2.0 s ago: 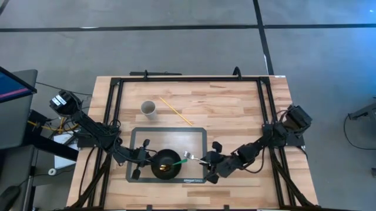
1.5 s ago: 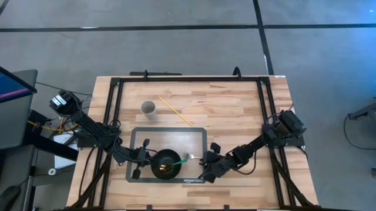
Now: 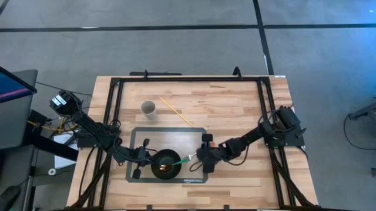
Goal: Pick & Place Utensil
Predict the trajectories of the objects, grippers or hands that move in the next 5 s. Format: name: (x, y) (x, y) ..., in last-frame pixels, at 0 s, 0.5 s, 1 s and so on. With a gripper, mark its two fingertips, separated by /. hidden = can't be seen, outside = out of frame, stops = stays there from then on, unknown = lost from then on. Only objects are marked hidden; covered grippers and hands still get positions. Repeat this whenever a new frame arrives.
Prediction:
fork with orange handle: (199, 152) (198, 152) (200, 148) (204, 147) hidden (213, 145) stops
robot's right gripper: (196, 155)/(196, 151) (192, 155)/(191, 152) (187, 155)/(187, 155) (197, 145)/(197, 145) (200, 145)/(200, 145) (208, 140)/(210, 138) (209, 142)/(212, 141) (211, 141)/(213, 140) stops

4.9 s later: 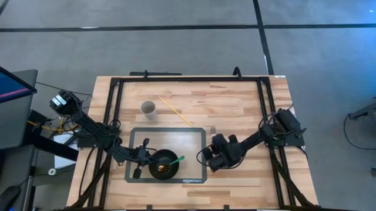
fork with orange handle: (214, 144) (211, 147) (201, 155) (187, 165) (181, 171) (178, 173) (178, 173) (178, 170) (178, 166) stops
robot's left gripper: (159, 163)/(159, 163) (159, 163)/(159, 163) (159, 163)/(159, 163) (159, 163)/(159, 163) (159, 164)/(159, 164) (158, 164)/(158, 164) (159, 161)/(159, 161) (161, 155)/(161, 156) stops
robot's right gripper: (213, 141)/(215, 140) (214, 142)/(214, 142) (199, 145)/(199, 145) (177, 165)/(177, 165) (171, 170)/(171, 170) (173, 173)/(173, 173) (175, 174)/(175, 174) (175, 172)/(175, 172) (171, 166)/(171, 166) (171, 168)/(171, 168) (169, 164)/(169, 164)

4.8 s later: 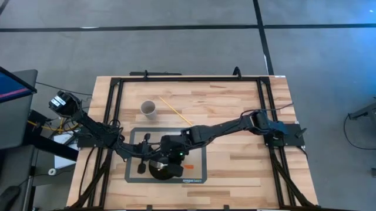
robot's left gripper: (162, 156)/(162, 156) (162, 155)/(162, 156) (162, 155)/(162, 156) (161, 156)/(161, 156) (161, 156)/(161, 156) (161, 154)/(161, 155) (156, 137)/(156, 141) (153, 110)/(155, 113) (153, 110)/(155, 112) (151, 113)/(152, 115) (156, 119)/(156, 120)
robot's right gripper: (169, 167)/(169, 167) (169, 164)/(169, 164) (171, 168)/(171, 167) (166, 167)/(166, 166) (162, 168)/(162, 164) (175, 157)/(174, 153) (196, 150)/(195, 145) (195, 124)/(195, 120) (193, 119)/(194, 116) (190, 123)/(190, 120) (190, 124)/(191, 121)

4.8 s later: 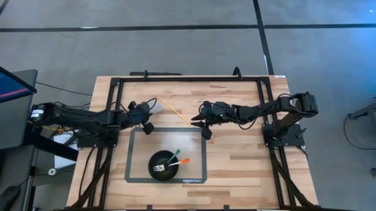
grey cup: (153, 108) (145, 124) (138, 134) stops
yellow straw: (176, 111) (176, 111) (176, 111) (176, 111) (176, 111) (177, 115) (177, 125) (177, 130) (177, 130) (176, 134) (165, 140)
robot's left gripper: (152, 113)/(153, 113) (144, 127)/(144, 128) (139, 139)/(139, 139) (139, 138)/(141, 142) (144, 134)/(145, 138) (144, 130)/(146, 134) (157, 133)/(158, 137) (175, 126)/(175, 131) (175, 127)/(175, 130) (174, 133)/(174, 133) (162, 139)/(162, 139)
robot's right gripper: (190, 124)/(190, 120) (190, 124)/(191, 121) (190, 124)/(191, 121) (189, 126)/(190, 122) (182, 121)/(184, 115) (183, 120)/(183, 119) (184, 121)/(184, 121) (184, 130)/(184, 129) (184, 130)/(184, 129) (186, 134)/(186, 130) (194, 135)/(196, 131)

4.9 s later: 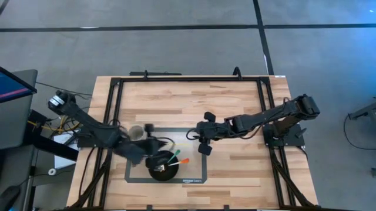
yellow straw: (170, 144) (145, 123) (142, 134) (143, 125) (148, 124) (151, 125) stops
robot's left gripper: (168, 143)/(168, 143) (144, 125)/(144, 125) (142, 134)/(142, 134) (145, 126)/(145, 126) (150, 122)/(150, 122) (154, 123)/(154, 123) (153, 126)/(153, 126) stops
robot's right gripper: (193, 136)/(193, 131) (193, 135)/(194, 131) (175, 130)/(176, 125) (172, 130)/(172, 125) (172, 130)/(173, 126) (172, 130)/(173, 125) (163, 118)/(163, 115) (153, 123)/(153, 120) stops

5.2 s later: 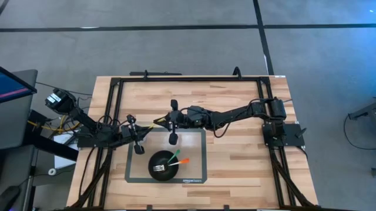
robot's left gripper: (153, 128)/(153, 128) (152, 125)/(153, 127) (153, 124)/(155, 130) (151, 122)/(153, 129) (150, 123)/(152, 129) (150, 123)/(152, 128) (141, 120)/(143, 125) (130, 111)/(130, 111) (136, 141)/(136, 141) (125, 119)/(125, 119) (127, 142)/(127, 142)
robot's right gripper: (153, 122)/(153, 121) (153, 123)/(153, 123) (153, 122)/(153, 122) (149, 123)/(149, 123) (149, 125)/(149, 123) (148, 126)/(148, 119) (175, 125)/(175, 118) (209, 119)/(209, 116) (224, 116)/(224, 113) (230, 110)/(230, 107) (228, 127)/(227, 124)

